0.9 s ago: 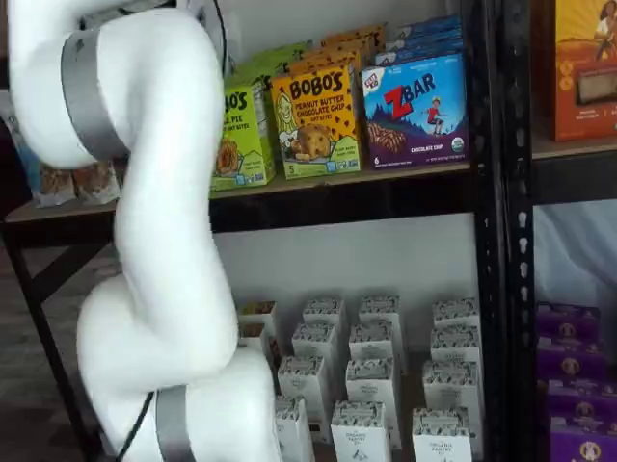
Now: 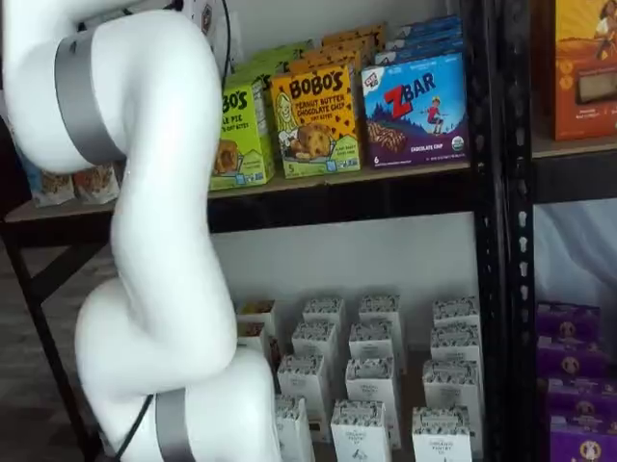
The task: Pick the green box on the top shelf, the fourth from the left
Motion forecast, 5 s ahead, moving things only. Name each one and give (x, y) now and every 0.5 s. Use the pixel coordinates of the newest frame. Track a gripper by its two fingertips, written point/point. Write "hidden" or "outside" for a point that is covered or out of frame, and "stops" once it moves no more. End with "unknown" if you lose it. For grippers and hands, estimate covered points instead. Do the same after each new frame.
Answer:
robot gripper: (191, 88)/(210, 80) (193, 89)/(212, 81) (195, 90)/(214, 83) (197, 95)/(217, 87) (200, 101)/(219, 93) (201, 107)/(220, 100) (202, 112)/(221, 104) (202, 115)/(222, 107) (204, 115)/(221, 108) stops

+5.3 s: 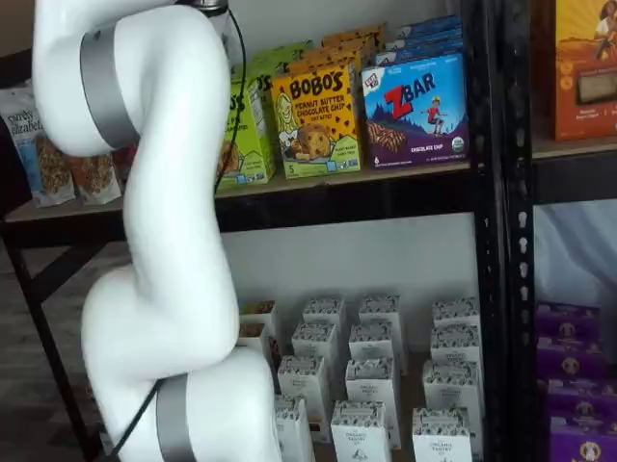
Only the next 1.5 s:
robot gripper: (207, 113)/(217, 109) (208, 110)/(218, 106) (209, 105)/(218, 101) (202, 100)/(212, 96)

